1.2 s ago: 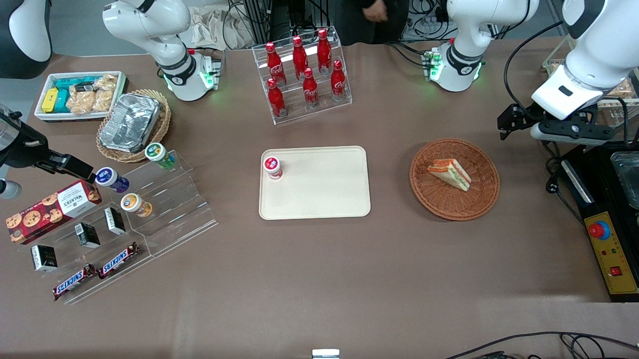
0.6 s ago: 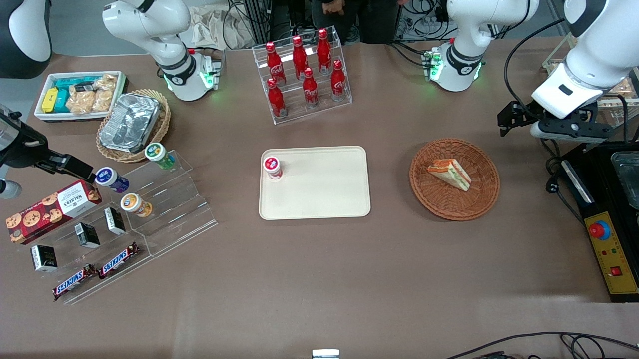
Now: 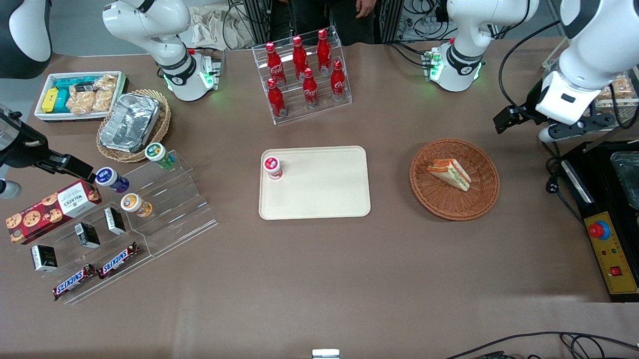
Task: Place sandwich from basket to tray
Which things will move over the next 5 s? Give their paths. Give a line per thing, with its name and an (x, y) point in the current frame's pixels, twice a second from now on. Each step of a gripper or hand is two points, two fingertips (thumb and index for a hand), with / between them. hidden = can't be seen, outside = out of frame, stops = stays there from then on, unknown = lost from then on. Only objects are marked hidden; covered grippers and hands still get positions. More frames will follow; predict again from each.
wrapped triangular sandwich: (450, 174) (450, 174) (450, 174) (450, 174) (450, 174) (450, 174) (450, 174) (456, 173) (467, 168) (448, 163) (389, 152)
hand on the left: outside (304, 9)/(304, 14) (325, 12)/(325, 19) (328, 11)/(328, 18) (327, 10)/(327, 17) (325, 9)/(325, 15) (324, 9)/(324, 16) (325, 9)/(324, 16) (325, 9)/(324, 16) (323, 9)/(322, 16) (313, 7)/(314, 13)
hand on the right: (358, 10)/(357, 17) (379, 7)/(377, 14) (405, 6)/(404, 11) (410, 6)/(408, 12) (408, 6)/(406, 12) (405, 7)/(403, 13) (404, 7)/(402, 13) (405, 7)/(403, 13) (405, 7)/(403, 13) (405, 8)/(403, 14) outside
gripper: (499, 131)/(533, 122) (481, 122)/(508, 104) (472, 138)/(495, 119) (451, 162)/(467, 142) (446, 172)/(461, 152) (445, 178)/(458, 157) (445, 182)/(454, 164) (449, 181)/(454, 172) (467, 164)/(472, 159) (437, 152)/(443, 149) (380, 141)/(388, 139)

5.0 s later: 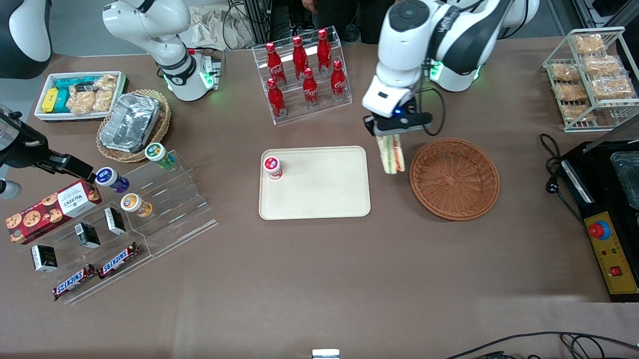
wrapped triangular sandwich: (391, 153) (362, 162) (355, 174) stops
hand on the left: (313, 7)/(315, 13) outside (307, 7)/(307, 14) (307, 8)/(307, 15) (308, 9)/(308, 16) (309, 10)/(309, 17) (301, 8)/(301, 14) (293, 5)/(293, 10) outside outside outside
hand on the right: outside (364, 9)/(362, 17) (380, 5)/(378, 10) (387, 4)/(385, 9) (389, 5)/(387, 10) (390, 6)/(388, 12) outside outside outside outside (344, 13)/(349, 20)
gripper: (383, 141)/(390, 140) (353, 149)/(360, 149) (350, 162)/(356, 162) (350, 167)/(356, 168) (353, 170)/(358, 171) (343, 170)/(365, 172) (354, 179)/(385, 179) (396, 181)/(429, 180) (446, 161)/(482, 162) (486, 136)/(525, 137) (492, 123)/(532, 126)

